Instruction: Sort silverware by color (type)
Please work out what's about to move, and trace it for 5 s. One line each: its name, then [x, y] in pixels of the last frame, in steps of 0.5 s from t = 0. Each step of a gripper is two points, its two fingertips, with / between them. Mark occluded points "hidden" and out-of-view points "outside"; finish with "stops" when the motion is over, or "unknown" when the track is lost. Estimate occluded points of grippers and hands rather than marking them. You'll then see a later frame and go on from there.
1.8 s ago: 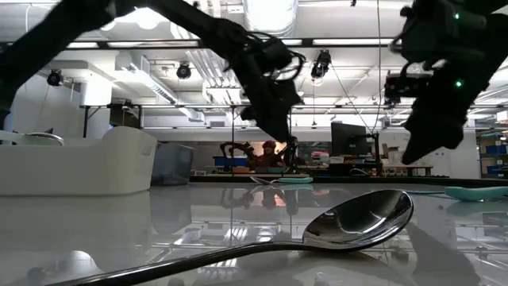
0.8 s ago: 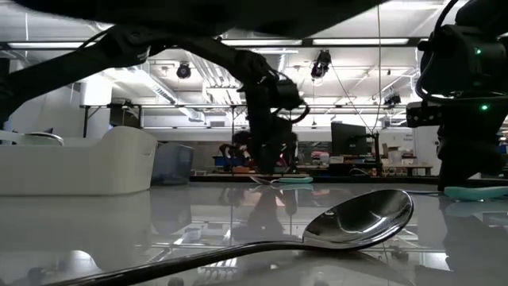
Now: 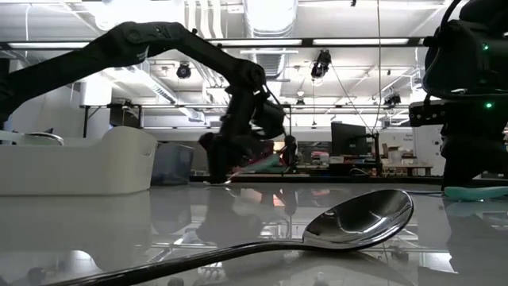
teal-handled spoon: [248, 169] [230, 179] [227, 181] [226, 181] [225, 181] [233, 180] [235, 180] [235, 181] [235, 182] [236, 179] [237, 174]
robot's left gripper: [212, 184]/[216, 185] [224, 170]/[228, 170] [237, 164]/[242, 165] [227, 176]/[233, 177] [221, 183]/[227, 183] [220, 179]/[220, 179] [237, 171]/[237, 171] [240, 172]/[241, 172] [229, 173]/[233, 174] [224, 186]/[227, 188] [222, 190]/[222, 190]
robot's right gripper: [448, 192]/[449, 185] [448, 192]/[448, 185] [446, 191]/[445, 183] [446, 191]/[445, 183] [446, 191]/[445, 183] [445, 191]/[445, 183] [442, 191]/[441, 183] [441, 191]/[441, 183] [438, 191]/[439, 184] [435, 191]/[436, 184] [424, 190]/[426, 184]

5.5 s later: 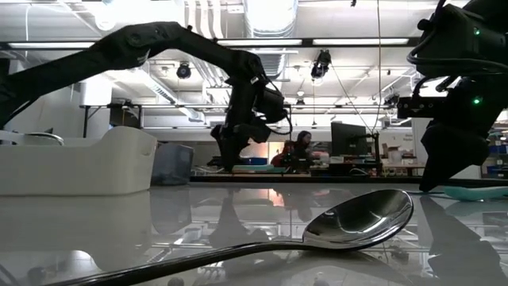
teal-handled spoon: [238, 169] [255, 149] [234, 97] [130, 112] hidden hidden hidden hidden hidden hidden hidden
robot's left gripper: [225, 172]/[225, 172] [237, 152]/[237, 152] [217, 103]/[217, 103] [89, 115]/[89, 115] [58, 143]/[58, 143] [146, 85]/[147, 78] [197, 112]/[197, 106] [217, 137]/[220, 138] [239, 99]/[248, 90] [255, 102]/[272, 88] [251, 53]/[280, 9]
robot's right gripper: [424, 190]/[426, 184] [426, 192]/[428, 186] [419, 186]/[421, 181] [407, 177]/[410, 174] [403, 174]/[406, 171] stops

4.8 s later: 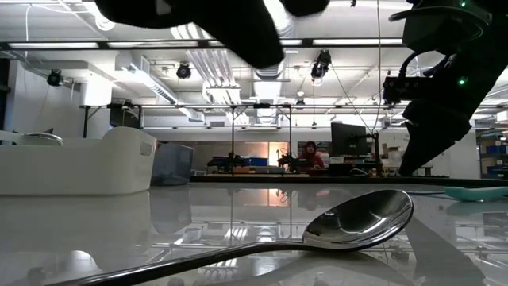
all-metal spoon: [274, 244] [274, 244] [274, 244] [274, 244] [256, 243] [242, 241] [274, 173] [294, 33] [238, 44] [187, 55] [176, 101]
robot's left gripper: [268, 59]/[295, 21] [199, 129]/[221, 98] [167, 195]/[187, 185] [152, 243]/[162, 255] [166, 270]/[175, 284] [184, 270]/[184, 271] [259, 178]/[259, 178] [299, 35]/[299, 35] [223, 46]/[223, 46] [173, 59]/[173, 59] [168, 103]/[168, 103]

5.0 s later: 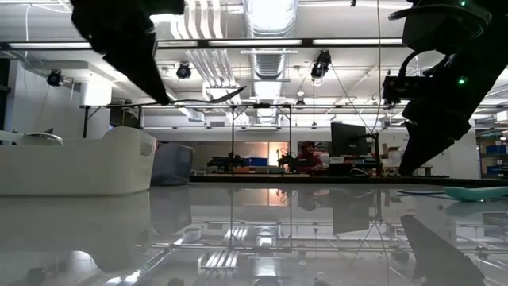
all-metal spoon: [176, 101] [155, 111] [144, 129] [141, 149] hidden hidden hidden hidden hidden hidden hidden
robot's left gripper: [168, 103]/[168, 103] [146, 117]/[146, 117] [140, 129]/[140, 129] [133, 151]/[133, 151] [140, 150]/[141, 151] [192, 119]/[193, 118] [215, 77]/[215, 75] [222, 45]/[222, 42] [224, 34]/[224, 31] stops
robot's right gripper: [402, 173]/[405, 170] [400, 173]/[403, 170] [398, 172]/[402, 170] [397, 171]/[401, 169] [397, 171]/[401, 169] [397, 171]/[401, 169] [397, 171]/[401, 169] [396, 171]/[400, 169] [406, 178]/[408, 178] [495, 180]/[482, 181] [506, 185]/[483, 184]

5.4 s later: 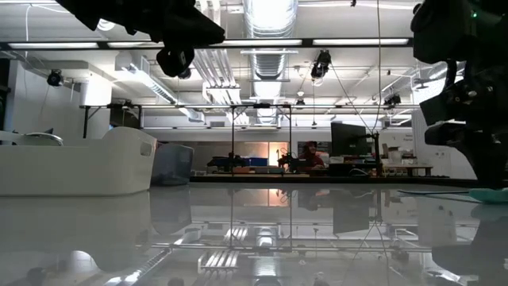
teal-handled spoon: [496, 195] [482, 193] [474, 161] [366, 98] [321, 88] [291, 75] [273, 68] [256, 68] [239, 62] [214, 57] [189, 52]
all-metal spoon: [454, 191] [468, 191] [479, 191] stops
robot's left gripper: [224, 38]/[224, 36] [224, 38]/[224, 35] [227, 47]/[227, 45] [275, 84]/[275, 82] [290, 76]/[291, 75] [285, 87]/[288, 84] [266, 91]/[275, 88] [253, 90]/[263, 89] [255, 89]/[262, 88] [256, 92]/[256, 92] [192, 88]/[192, 88]
robot's right gripper: outside/[497, 199] [506, 206]/[497, 204] [481, 167]/[475, 167] [350, 97]/[350, 97] [301, 79]/[302, 79] [282, 65]/[283, 66] [257, 49]/[259, 50] [245, 44]/[246, 45] [240, 32]/[242, 33] [259, 46]/[265, 50] [310, 52]/[316, 59]

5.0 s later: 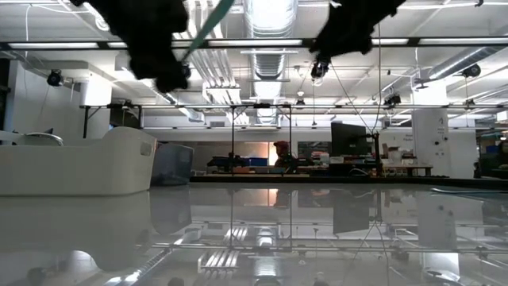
teal-handled spoon: [189, 52] [76, 90] [50, 130] hidden hidden hidden hidden hidden hidden hidden hidden
all-metal spoon: [479, 191] [479, 191] [479, 191] [479, 191] [479, 191] [477, 189] [461, 171] [360, 111] [300, 81] [286, 90] [278, 95]
robot's left gripper: [192, 88]/[192, 88] [67, 115]/[67, 115] [68, 117]/[66, 115] [140, 79]/[139, 75] [151, 70]/[150, 65] [153, 71]/[152, 66] [171, 61]/[170, 56] [214, 84]/[216, 81] [256, 68]/[260, 65] [258, 64]/[264, 59] [255, 65]/[263, 58]
robot's right gripper: [310, 52]/[316, 59] [349, 94]/[354, 99] [417, 118]/[421, 121] [470, 156]/[477, 152] [492, 187]/[502, 185] [502, 202]/[506, 201] [474, 184]/[474, 184] [338, 100]/[338, 100] [293, 90]/[294, 90] [274, 92]/[274, 92] [270, 84]/[271, 84]

